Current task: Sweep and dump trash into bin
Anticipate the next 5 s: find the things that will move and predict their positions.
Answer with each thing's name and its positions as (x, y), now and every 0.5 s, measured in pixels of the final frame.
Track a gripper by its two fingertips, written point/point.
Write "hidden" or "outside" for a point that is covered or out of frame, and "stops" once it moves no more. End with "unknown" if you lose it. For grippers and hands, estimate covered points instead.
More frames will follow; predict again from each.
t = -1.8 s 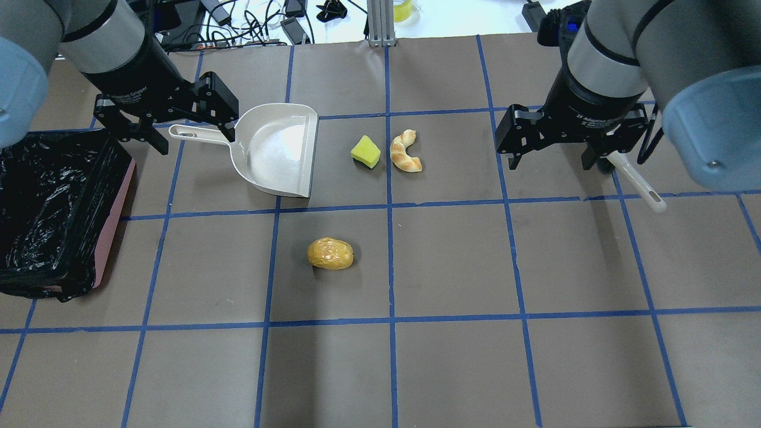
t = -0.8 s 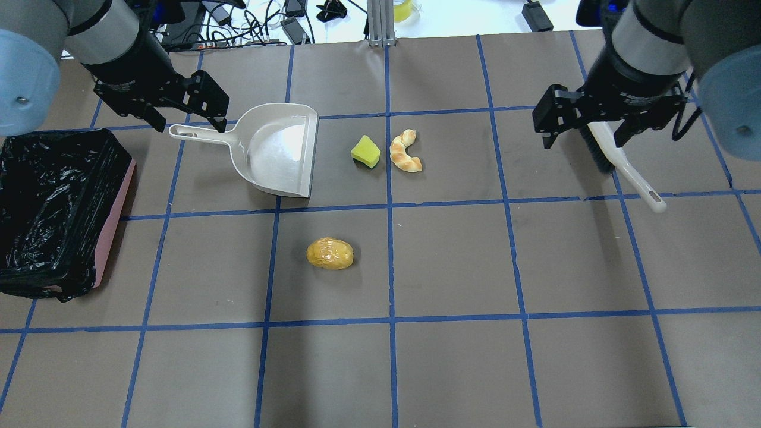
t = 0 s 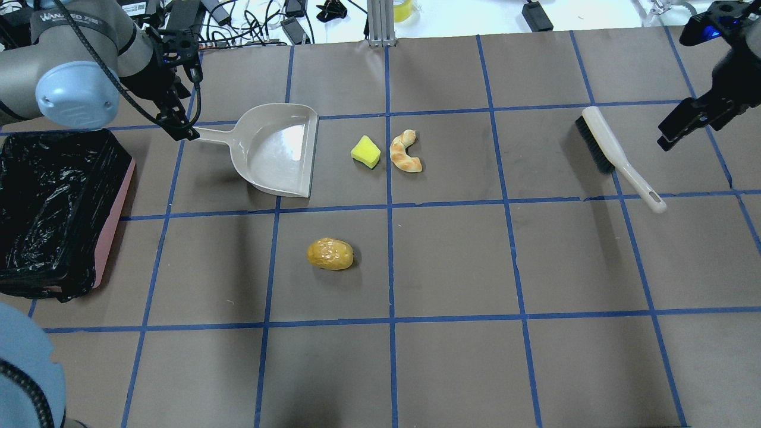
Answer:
white dustpan: (270, 147) (270, 147) (270, 147) (270, 147) (270, 147) (267, 147) (266, 146) (276, 146) (287, 147) stops
white hand brush with black bristles: (615, 153) (615, 153) (615, 153) (615, 153) (615, 153) (614, 153) (609, 151) (581, 136) (520, 137) (463, 158) (428, 165)
robot's left gripper: (188, 100)/(197, 136) (211, 109)/(208, 144) (221, 116)/(218, 149) (227, 132)/(224, 164) (228, 136)/(225, 168) (230, 143)/(228, 167) (231, 150)/(231, 159) (242, 150)/(242, 153) (254, 151)/(253, 154) stops
robot's right gripper: (661, 146)/(709, 128) (656, 153)/(697, 135) (638, 168)/(674, 152) (627, 187)/(662, 173) (622, 198)/(652, 186) (629, 196)/(642, 190) (633, 192)/(643, 188) (602, 173)/(614, 171) (517, 179)/(529, 178) (459, 197)/(472, 197) (427, 205)/(439, 206)

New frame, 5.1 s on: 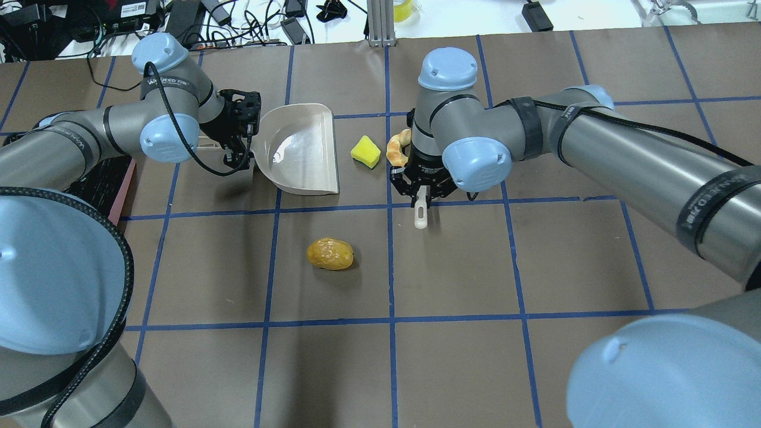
white dustpan: (293, 149) (293, 149) (293, 149) (291, 148) (282, 148) (262, 156) (238, 186) (241, 227) (247, 248) stops
white hand brush with black bristles: (420, 166) (385, 166) (332, 166) (311, 163) (330, 138) (368, 135) (402, 189) (392, 233) (377, 255) (360, 256) (327, 250)
yellow sponge piece: (366, 151) (344, 150) (290, 146) (275, 145) (270, 145) (250, 154) (225, 182) (227, 219) (232, 238) stops
croissant: (401, 150) (379, 150) hidden hidden hidden (280, 153) (255, 181) (260, 221) (266, 242) stops
yellow-brown potato: (331, 253) (331, 253) (331, 253) (331, 253) (331, 253) (331, 253) (331, 253) (331, 253) (331, 253) (327, 251) (299, 239)
robot's left gripper: (257, 156)/(256, 159) (257, 156)/(256, 159) (256, 155)/(256, 159) (256, 154)/(255, 157) (247, 152)/(246, 155) (218, 160)/(218, 163) (199, 189)/(199, 192) (200, 225)/(199, 229) (206, 243)/(205, 247) stops
robot's right gripper: (415, 205)/(427, 206) (364, 203)/(376, 205) (313, 203)/(324, 206) (288, 201)/(299, 205) (315, 175)/(327, 179) (374, 173)/(387, 175) (396, 229)/(411, 231) (388, 269)/(402, 271) (366, 284)/(380, 286) (350, 287)/(363, 289) (309, 278)/(321, 282)

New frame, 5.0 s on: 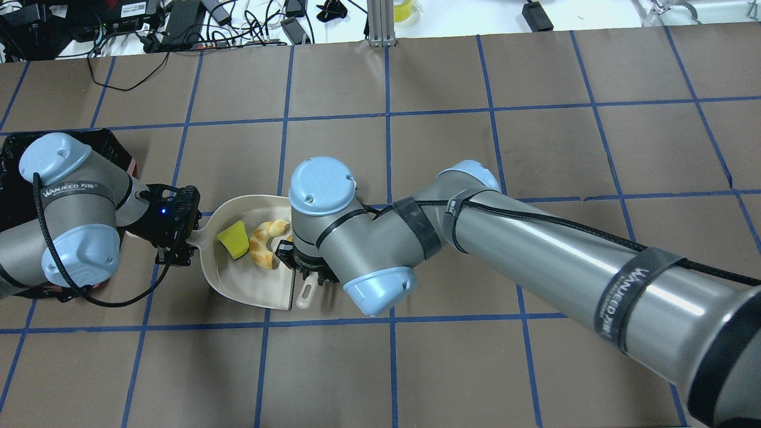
white dustpan: (247, 250) (247, 249) (241, 243) (227, 233) (228, 237) (235, 243) stops
white hand brush with black bristles: (327, 250) (303, 233) (301, 221) (313, 215) (325, 208) (333, 197) (333, 191) (330, 193) (320, 204) (302, 213) (283, 223)
yellow sponge piece: (233, 240) (230, 244) (223, 240) (212, 232) (213, 235) (220, 240) stops
croissant: (268, 243) (260, 246) (253, 240) (242, 227) (243, 230) (250, 237) (251, 238) (252, 238) (252, 238) (251, 239) hidden
yellow-brown potato: (298, 239) hidden hidden hidden (295, 215) (296, 215) (298, 215) (297, 215) hidden hidden hidden
robot's left gripper: (207, 245)/(206, 249) (207, 245)/(206, 249) (201, 241)/(201, 244) (185, 234)/(185, 238) (188, 239)/(188, 242) (197, 243)/(196, 247) stops
robot's right gripper: (308, 278)/(321, 282) (267, 263)/(279, 269) (279, 258)/(292, 263) (296, 253)/(309, 257) (308, 250)/(321, 252) (326, 240)/(339, 240) (333, 226)/(346, 224) (335, 234)/(347, 231) (323, 246)/(335, 244) (302, 256)/(315, 255) (276, 268)/(289, 268)

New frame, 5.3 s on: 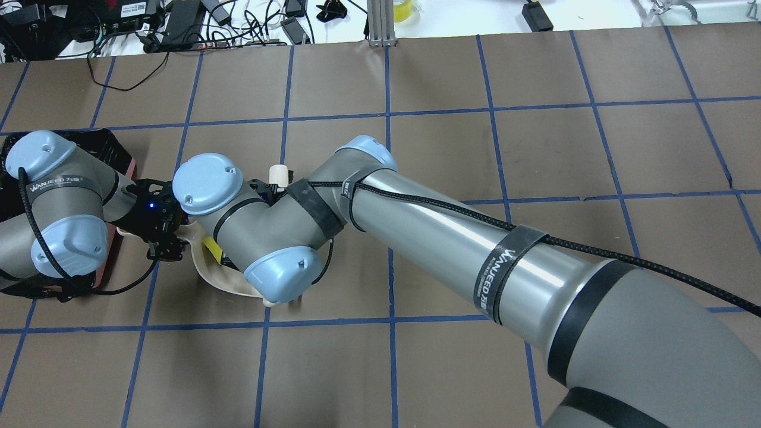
white dustpan: (237, 241) (237, 237) (240, 231) (219, 209) (132, 166) (43, 172) hidden hidden hidden hidden (55, 132)
white hand brush with black bristles: (275, 232) (272, 234) (291, 216) (351, 168) (427, 151) (492, 147) (546, 147) (594, 148) (612, 152) stops
yellow sponge piece: (218, 246) hidden (228, 243) (205, 225) (119, 189) (29, 196) hidden hidden (2, 240) stops
croissant: hidden hidden hidden (231, 208) (145, 166) (53, 172) hidden hidden (28, 235) stops
yellow-brown potato: hidden hidden hidden (239, 183) (152, 138) (54, 141) (21, 172) (15, 201) (71, 169) (70, 169) hidden
robot's left gripper: (198, 240)/(198, 244) (200, 238)/(199, 241) (207, 232)/(206, 236) (192, 221)/(191, 225) (92, 186)/(93, 190) outside outside outside outside outside (16, 108)/(15, 112)
robot's right gripper: (264, 280)/(277, 280) (256, 283)/(269, 283) (284, 259)/(298, 259) (350, 209)/(364, 208) (426, 197)/(441, 196) (497, 193)/(511, 193) (550, 191)/(564, 191) (602, 191)/(616, 190) (621, 194)/(634, 193) stops

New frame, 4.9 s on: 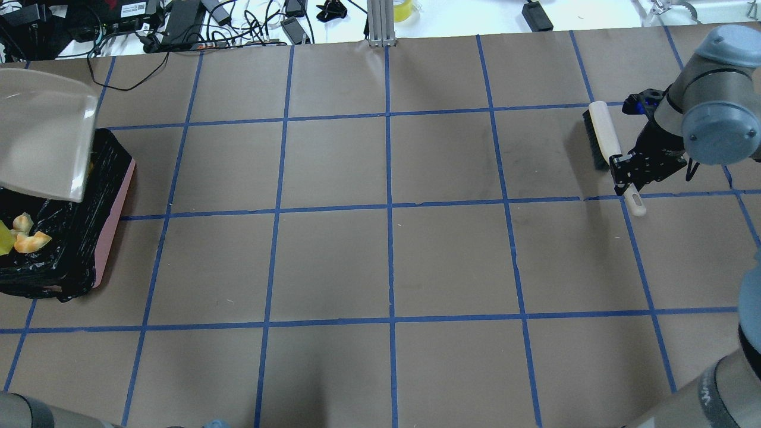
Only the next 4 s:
white dustpan: (33, 132) (115, 131) (197, 130) (262, 132) (269, 144) (271, 148) stops
robot's left gripper: outside (116, 99)/(115, 103) (197, 108)/(196, 112) (228, 130)/(227, 134) (234, 140)/(233, 144) (227, 122)/(224, 145) (197, 99)/(208, 133) (160, 97)/(195, 118) (164, 104)/(218, 112)
robot's right gripper: (617, 194)/(630, 193) (615, 195)/(628, 194) (611, 189)/(641, 188) (629, 171)/(679, 171) (616, 151)/(673, 156) (543, 152)/(602, 158) (520, 154)/(580, 157) (521, 155)/(581, 157) (526, 152)/(588, 154)

